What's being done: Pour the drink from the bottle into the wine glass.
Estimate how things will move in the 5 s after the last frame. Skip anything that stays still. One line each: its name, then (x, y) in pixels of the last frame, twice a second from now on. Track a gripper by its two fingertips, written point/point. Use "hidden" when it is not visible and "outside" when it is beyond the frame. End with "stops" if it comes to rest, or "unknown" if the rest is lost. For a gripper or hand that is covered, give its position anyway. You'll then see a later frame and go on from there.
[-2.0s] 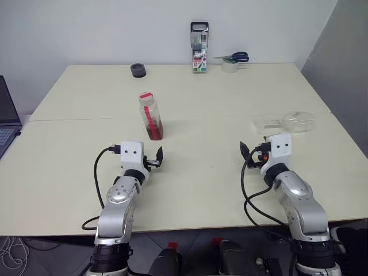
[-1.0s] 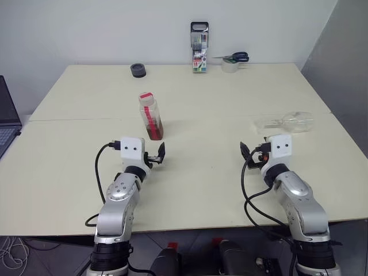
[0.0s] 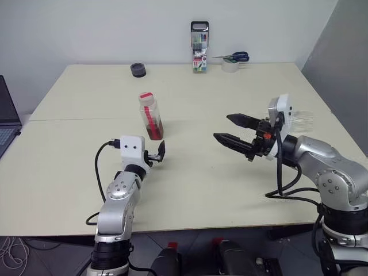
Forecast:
clear bottle with red tape and amber drink: (152, 118) (152, 118) (152, 118) (152, 118) (152, 118) (152, 118) (152, 118) (152, 118) (162, 122) (177, 129) (193, 136)
white bottle cap with red tape: (146, 98) (146, 98) (146, 98) (146, 98) (146, 98) (146, 98) (146, 98) (146, 98) (158, 101) (175, 105) (193, 110)
left gripper: (132, 141)/(164, 140) (131, 137)/(162, 136) (129, 128)/(160, 126) (132, 118)/(162, 117) (134, 112)/(163, 111) (135, 106)/(164, 105) (137, 105)/(166, 104) (140, 105)/(163, 104) (157, 108)/(173, 110) (181, 115)/(192, 120) (206, 121)/(211, 131)
right gripper: (213, 134)/(226, 116) (204, 133)/(217, 111) (202, 130)/(217, 108) (203, 129)/(218, 106) (202, 128)/(218, 106) (202, 128)/(218, 106) (202, 129)/(217, 107) (202, 129)/(217, 106) (203, 126)/(218, 103) (205, 122)/(220, 99) (206, 117)/(222, 94)

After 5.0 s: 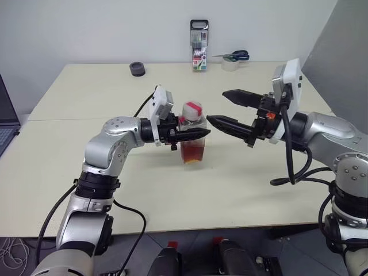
clear bottle with red tape and amber drink: (193, 136) (196, 131) (199, 129) (202, 128) (212, 136) (209, 136) (210, 132) (212, 129) (214, 130) (217, 130) (222, 128)
white bottle cap with red tape: (193, 110) (197, 105) (201, 105) (204, 104) (213, 109) (212, 110) (213, 107) (216, 104) (216, 103) (220, 102) (225, 99)
left gripper: (206, 121)/(211, 131) (210, 116)/(215, 127) (213, 115)/(218, 126) (217, 114)/(221, 125) (227, 123)/(232, 135) (226, 123)/(230, 135) (225, 119)/(230, 131) (226, 116)/(231, 128) (230, 116)/(235, 128) (234, 117)/(239, 129) (239, 116)/(244, 128)
right gripper: (206, 117)/(222, 94) (201, 112)/(217, 93) (196, 108)/(211, 94) (191, 104)/(205, 95) (201, 117)/(205, 101) (208, 125)/(219, 101) (203, 114)/(218, 94) (199, 106)/(213, 92) (197, 104)/(207, 91) (208, 106)/(217, 87) (219, 103)/(231, 79)

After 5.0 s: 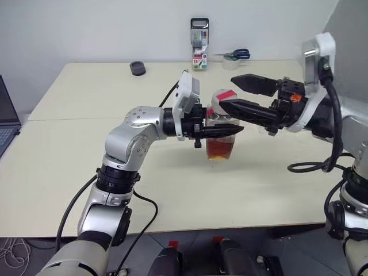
clear bottle with red tape and amber drink: (222, 128) (222, 122) (221, 120) (220, 122) (216, 125) (213, 123) (214, 122) stops
white bottle cap with red tape: (225, 99) (225, 92) (225, 91) (225, 95) (220, 95) (217, 94) (218, 93) stops
left gripper: (239, 116)/(244, 128) (237, 109)/(242, 121) (236, 107)/(241, 119) (237, 110)/(243, 122) (233, 113)/(238, 125) (230, 110)/(235, 122) (231, 109)/(236, 121) stops
right gripper: (219, 103)/(231, 79) (207, 96)/(229, 76) (206, 90)/(228, 74) (209, 95)/(221, 82) (215, 100)/(220, 79) (212, 102)/(230, 76) (213, 101)/(232, 76) (214, 99)/(234, 76) (216, 101)/(237, 78) (221, 102)/(242, 80) (225, 102)/(247, 80)

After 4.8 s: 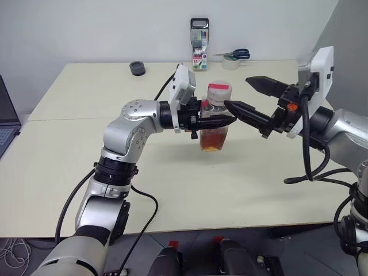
right gripper: (224, 102)/(245, 79) (228, 103)/(249, 82) (231, 94)/(254, 74) (231, 88)/(255, 69) (227, 85)/(250, 67) (224, 82)/(247, 65) (245, 97)/(266, 78) (218, 102)/(234, 79) (205, 98)/(225, 75) (209, 92)/(221, 77) (212, 93)/(221, 79)

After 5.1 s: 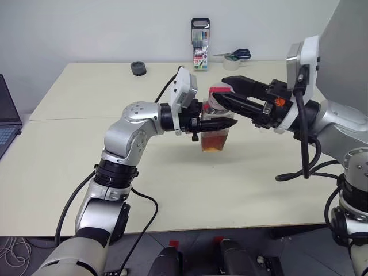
clear bottle with red tape and amber drink: (217, 120) (216, 122) (211, 122) (208, 124) (207, 122) (178, 102) (144, 106) (135, 116) (134, 119) stops
white bottle cap with red tape: (221, 93) (221, 94) (244, 104) (263, 141) (272, 161) (275, 166) stops
left gripper: (233, 109)/(238, 121) (232, 111)/(237, 123) (226, 109)/(231, 120) (222, 110)/(228, 120) (222, 107)/(227, 118) (174, 87)/(192, 91) (131, 91)/(151, 90) (121, 101)/(140, 100) (119, 110)/(142, 109) (118, 123)/(148, 121) (149, 126)/(173, 135)
right gripper: (212, 94)/(221, 79) (213, 96)/(221, 81) (235, 103)/(245, 94) (252, 137)/(267, 132) (258, 152)/(279, 149) (234, 121)/(256, 105) (211, 125)/(226, 101) (205, 126)/(220, 102) (206, 123)/(222, 102) (209, 124)/(226, 105) (238, 122)/(257, 117)

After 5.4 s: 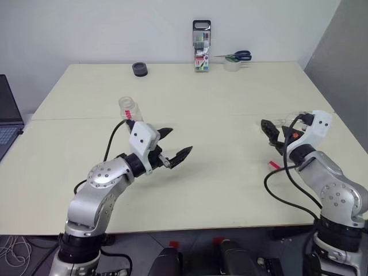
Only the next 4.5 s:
clear bottle with red tape and amber drink: (134, 120) (131, 121) (128, 122) (130, 122) (134, 120) (128, 122) (127, 123) (127, 124) (122, 126) (123, 125)
white bottle cap with red tape: (275, 166) (272, 165) (270, 164) (271, 164) (275, 166) hidden hidden hidden (263, 164) (265, 165)
clear wine glass: (286, 122) (285, 121) (283, 120) (285, 120) (290, 122) (276, 112) (259, 112) (236, 115) (204, 113) (182, 116)
left gripper: (174, 129)/(193, 146) (183, 129)/(199, 150) (182, 127)/(198, 149) (174, 122)/(190, 144) (175, 120)/(192, 142) (174, 124)/(190, 146) (168, 135)/(186, 156) (155, 144)/(176, 162) (139, 151)/(162, 167) (121, 153)/(149, 167)
right gripper: (262, 120)/(282, 126) (268, 118)/(280, 129) (267, 113)/(275, 127) (267, 108)/(274, 125) (276, 116)/(279, 125) (263, 115)/(266, 119) (248, 121)/(252, 122) (227, 126)/(232, 125) (198, 123)/(203, 122) (179, 127)/(183, 125)

